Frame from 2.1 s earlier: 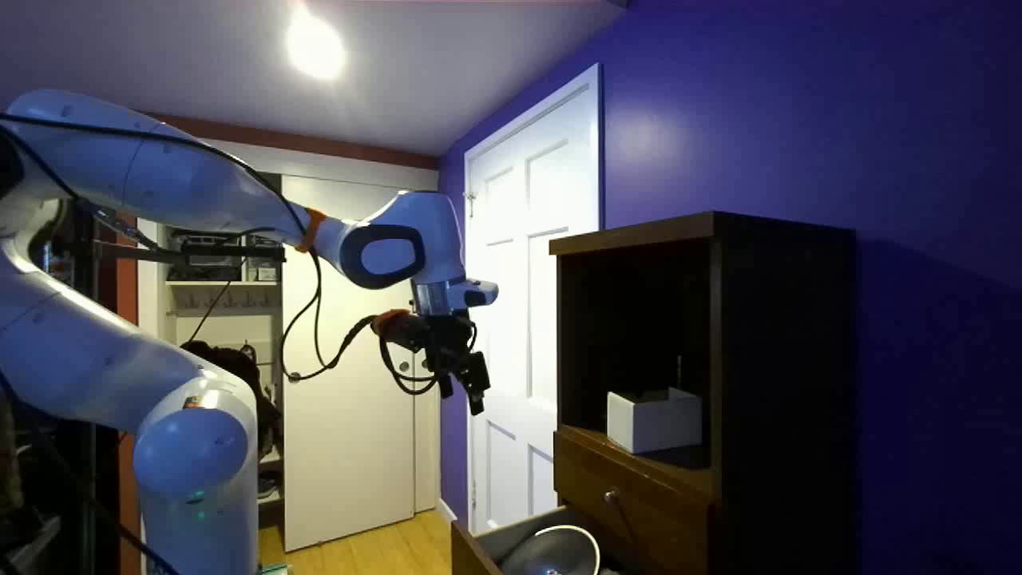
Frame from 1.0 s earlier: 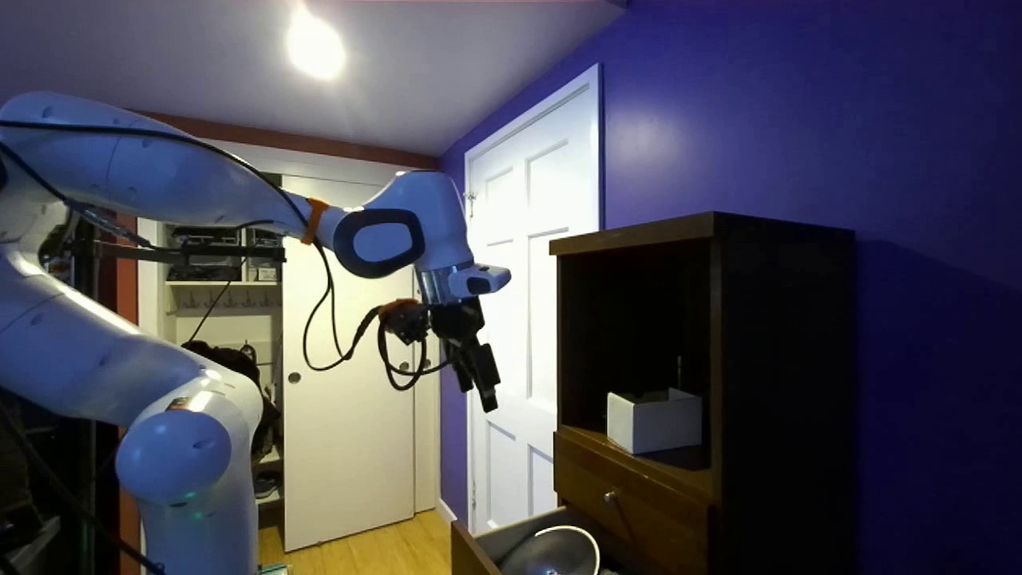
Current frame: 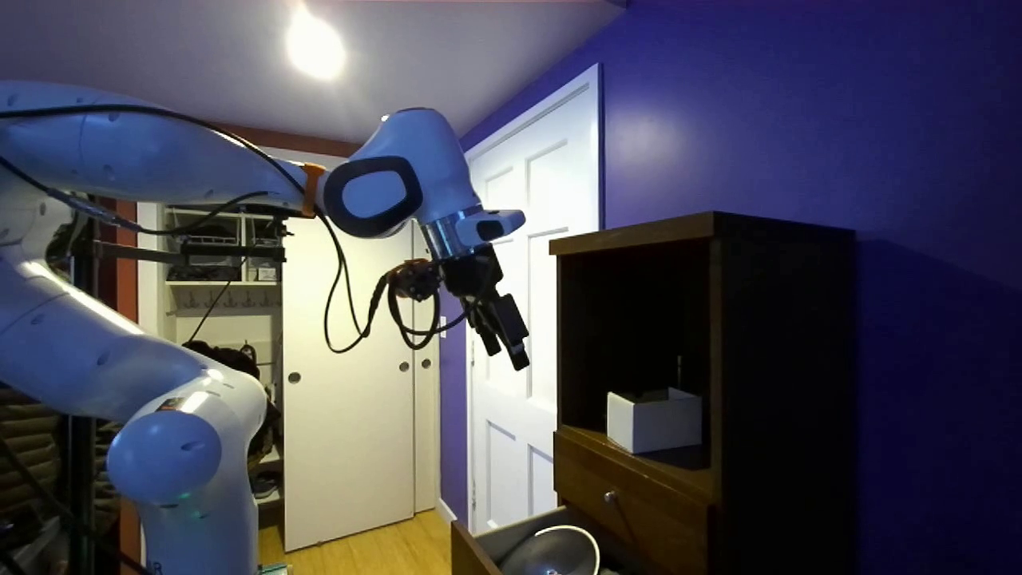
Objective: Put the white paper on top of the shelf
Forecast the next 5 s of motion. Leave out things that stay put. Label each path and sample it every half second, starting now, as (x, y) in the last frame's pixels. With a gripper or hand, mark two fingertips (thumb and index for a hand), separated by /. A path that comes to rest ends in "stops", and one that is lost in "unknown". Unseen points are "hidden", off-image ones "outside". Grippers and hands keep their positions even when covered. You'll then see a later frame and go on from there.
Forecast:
human hand: outside outside outside outside outside outside outside outside outside (2, 454)/(11, 471) (1, 475)/(12, 493)
gripper: (523, 368)/(498, 355) (517, 392)/(499, 377) (526, 402)/(510, 386) (556, 399)/(538, 383) (570, 408)/(549, 391) (553, 482)/(534, 456) outside/(503, 546) outside/(499, 544) (503, 564)/(494, 526) (542, 555)/(519, 528) outside/(536, 567)

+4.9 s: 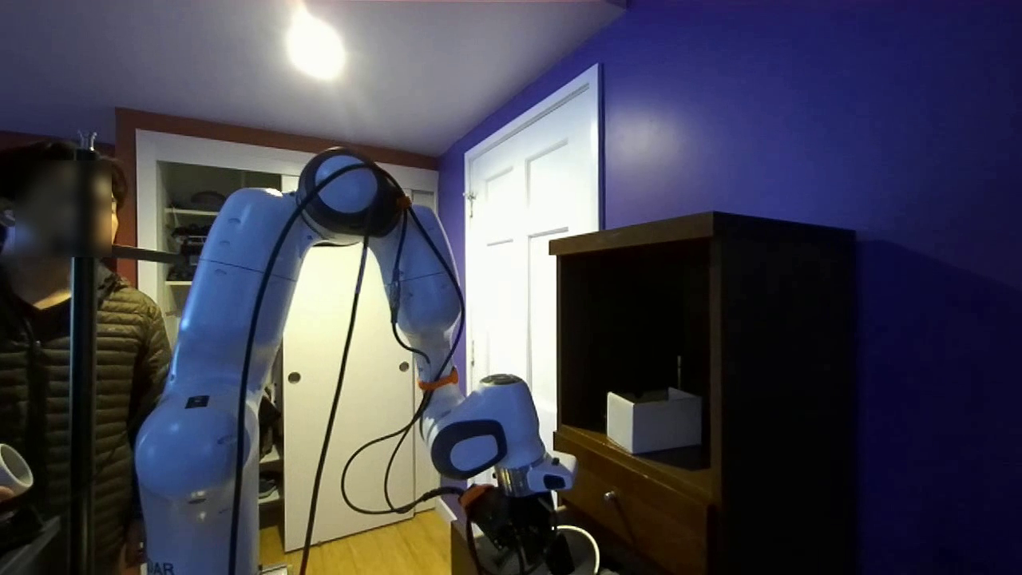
human hand: (2, 474)/(14, 492) (0, 478)/(6, 495) outside outside (3, 387)/(18, 405) (14, 417)/(35, 434) (24, 447)/(51, 463) (23, 454)/(51, 471) (20, 436)/(45, 453) outside outside
gripper: outside/(533, 561) outside outside outside outside/(556, 569) (549, 556)/(526, 529) outside/(536, 562) outside/(535, 573) outside (575, 559)/(575, 559) (570, 538)/(570, 537)

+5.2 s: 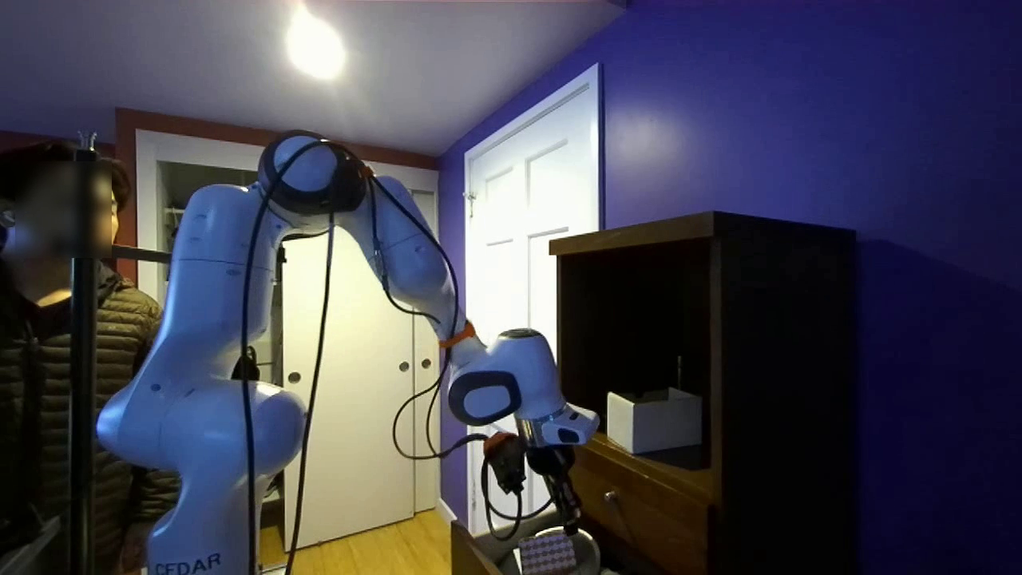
white patterned paper card: (546, 554) (541, 478) (537, 402) (567, 375) (613, 350) (687, 286) (743, 217) (766, 153) (693, 188) (661, 196) (679, 210)
gripper: (570, 532)/(570, 531) (580, 463)/(579, 463) (566, 392)/(566, 392) (585, 366)/(585, 365) (642, 329)/(642, 329) (709, 253)/(709, 252) (756, 170)/(755, 170) (763, 105)/(763, 105) (685, 161)/(685, 160) (635, 187)/(632, 184) (684, 159)/(666, 140)

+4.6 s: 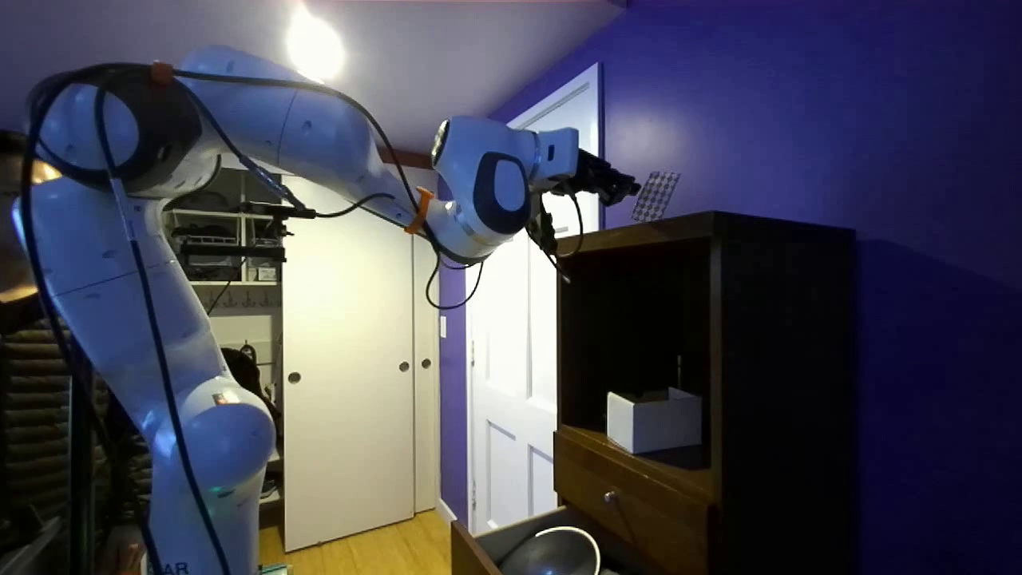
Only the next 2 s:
white patterned paper card: (655, 198) (683, 212) stops
gripper: (636, 191)/(631, 184) (701, 145)/(678, 123) (747, 165)/(718, 151) (719, 277)/(696, 258) (636, 377)/(615, 342)

